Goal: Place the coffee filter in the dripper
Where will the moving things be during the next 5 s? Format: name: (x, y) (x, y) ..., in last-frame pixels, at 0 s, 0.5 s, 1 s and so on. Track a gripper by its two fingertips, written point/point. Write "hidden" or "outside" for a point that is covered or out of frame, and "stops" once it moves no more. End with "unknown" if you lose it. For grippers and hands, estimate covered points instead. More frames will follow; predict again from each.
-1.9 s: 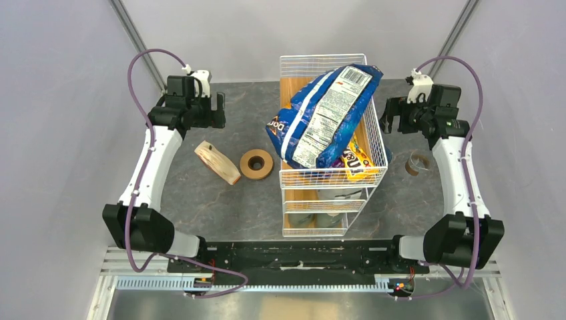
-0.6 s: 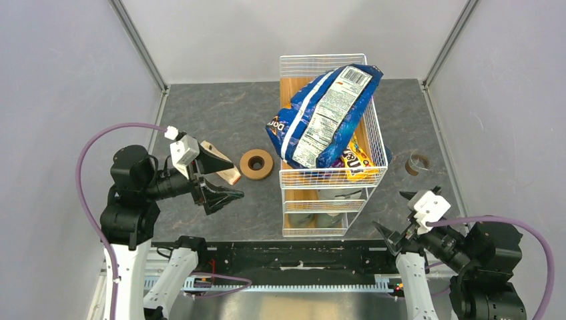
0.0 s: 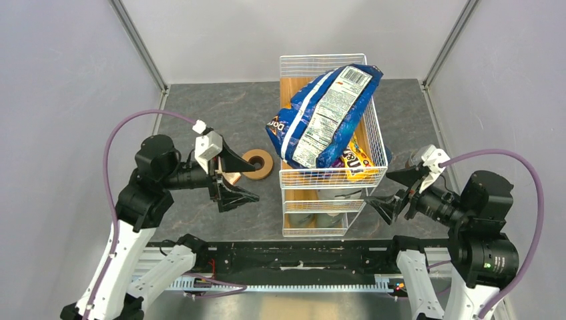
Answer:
white wire shelf rack with snacks: (327, 149) (327, 149) (325, 144) (324, 142) (323, 128) (320, 105) (318, 87) (317, 80) stops
robot's left gripper: (257, 168)/(260, 195) (272, 170)/(276, 194) (283, 176)/(287, 200) (292, 175)/(298, 201) (291, 156)/(301, 177) (289, 125)/(302, 141) (292, 104)/(306, 115) (291, 99)/(306, 109) (252, 102)/(271, 111) (230, 113)/(250, 115) (226, 115)/(246, 116)
robot's right gripper: (367, 194)/(386, 172) (366, 184)/(380, 165) (366, 173)/(377, 158) (366, 172)/(377, 157) (366, 152)/(376, 139) (354, 120)/(365, 109) (351, 93)/(361, 83) (358, 87)/(373, 75) (342, 124)/(356, 114) (281, 156)/(286, 145) (282, 149)/(283, 136)

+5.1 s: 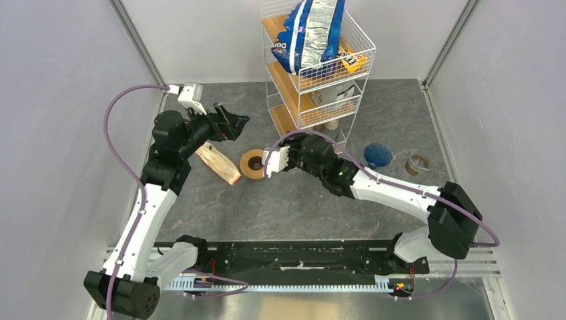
white wire shelf rack with snacks: (317, 80) (317, 80) (317, 80) (317, 80) (317, 79) (323, 70) (337, 62) (343, 63) stops
robot's left gripper: (227, 115)/(247, 116) (232, 114)/(251, 115) (234, 113)/(253, 114) (233, 112)/(252, 113) (234, 111)/(252, 112) (235, 109)/(254, 110) (238, 109)/(255, 109) (240, 107)/(257, 108) stops
robot's right gripper: (285, 144)/(286, 133) (303, 143)/(303, 131) (300, 164)/(299, 152) (275, 156)/(273, 145) (284, 140)/(282, 130) (291, 138)/(289, 128) (324, 124)/(323, 115) (339, 118)/(340, 107) (317, 147)/(322, 133) (354, 133)/(370, 130) (363, 114)/(373, 114)

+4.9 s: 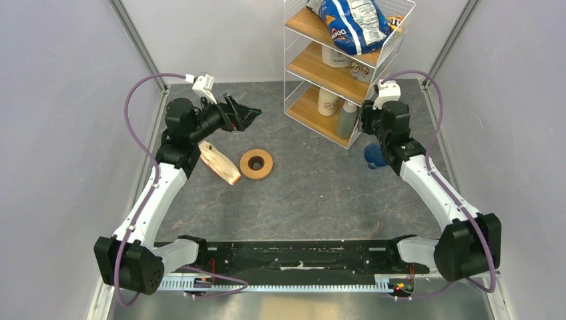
glass carafe with brown band: hidden hidden (417, 164) (417, 164) (417, 164) (417, 164) (417, 164) (417, 164) (417, 164) (416, 165) (408, 175)
robot's left gripper: (244, 108)/(259, 110) (244, 108)/(259, 110) (243, 109)/(259, 110) (243, 109)/(259, 110) (245, 110)/(261, 111) (248, 117)/(263, 119) (250, 122)/(264, 125) stops
robot's right gripper: (360, 115)/(373, 115) (367, 106)/(379, 104) (358, 114)/(368, 112) (358, 103)/(366, 102) (378, 90)/(390, 88) (408, 115)/(428, 108) (426, 156)/(441, 144) (424, 177)/(438, 166) (420, 174)/(433, 162) (413, 172)/(424, 159) (409, 184)/(417, 170)

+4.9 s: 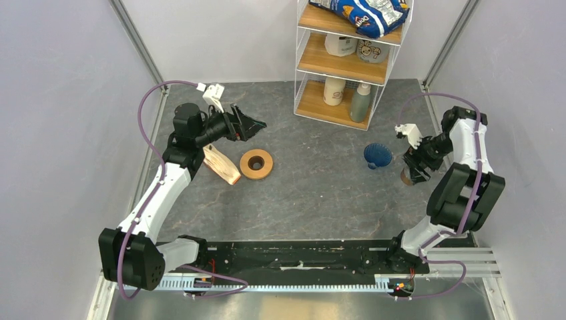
glass carafe with brown band: (411, 174) (385, 183) (348, 174) (324, 162) (320, 159) stops
wooden ring holder: (256, 164) (256, 164) (256, 164) (256, 164) (256, 164) (256, 164) (256, 164) (256, 164) (261, 164) (265, 154) (266, 147)
robot's left gripper: (251, 121)/(264, 123) (251, 121)/(264, 123) (239, 117)/(254, 117) (224, 116)/(239, 113) (224, 122)/(240, 119) (230, 119)/(245, 120) (239, 147)/(250, 148) (244, 155)/(253, 155) (254, 155)/(254, 155) (257, 145)/(257, 145) (258, 138)/(258, 138)
robot's right gripper: (411, 182)/(419, 169) (387, 191)/(392, 175) (350, 188)/(352, 170) (322, 168)/(324, 150) (315, 163)/(318, 143) (328, 140)/(338, 122) (336, 155)/(348, 142) (341, 168)/(351, 153) (342, 174)/(351, 158) (336, 174)/(341, 156) (330, 174)/(331, 157)

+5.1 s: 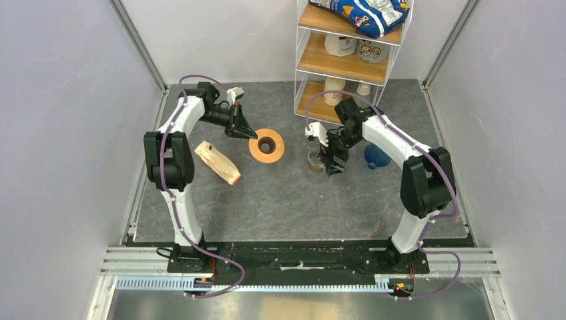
glass carafe with brown band: (317, 160) (308, 164) stops
wooden ring holder: (266, 146) (265, 142) (274, 144) (296, 152) (303, 149) (305, 154) stops
robot's left gripper: (256, 137)/(256, 137) (254, 136)/(254, 136) (264, 136)/(264, 136) (288, 143)/(288, 143) (294, 140)/(294, 140) (296, 146)/(296, 146) (295, 147)/(297, 145) (290, 151)/(295, 144) (265, 135)/(273, 132) (275, 150)/(278, 151) (284, 162)/(284, 162)
robot's right gripper: (326, 175)/(326, 158) (310, 176)/(309, 159) (317, 152)/(323, 136) (326, 162)/(335, 153) (324, 160)/(334, 152) (325, 161)/(334, 153) (326, 162)/(335, 153) (326, 162)/(336, 153) (331, 162)/(341, 152) (340, 164)/(353, 153) (342, 165)/(354, 153)

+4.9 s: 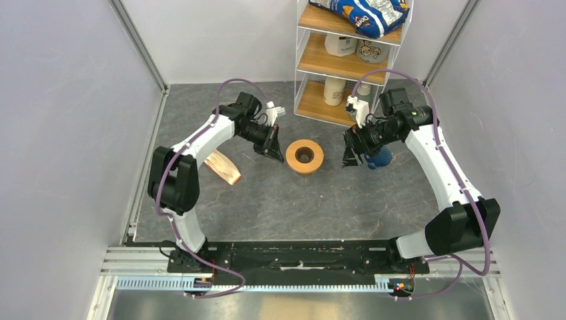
blue ribbed cone dripper: (378, 156) (378, 156) (378, 156) (378, 156) (378, 156) (380, 156) (367, 136) (322, 141) (309, 141) (308, 144) (308, 147)
robot's left gripper: (283, 161)/(283, 161) (287, 162)/(287, 162) (257, 137)/(266, 140) (242, 112)/(260, 119) (241, 117)/(260, 123) (241, 129)/(259, 131) stops
robot's right gripper: (341, 165)/(354, 153) (343, 165)/(355, 153) (370, 155)/(386, 150) (386, 154)/(404, 158) (386, 154)/(396, 157) (389, 158)/(389, 158) (373, 129)/(373, 129) (327, 139)/(327, 139) (317, 137)/(317, 137) (316, 138)/(316, 138) (317, 143)/(317, 143)

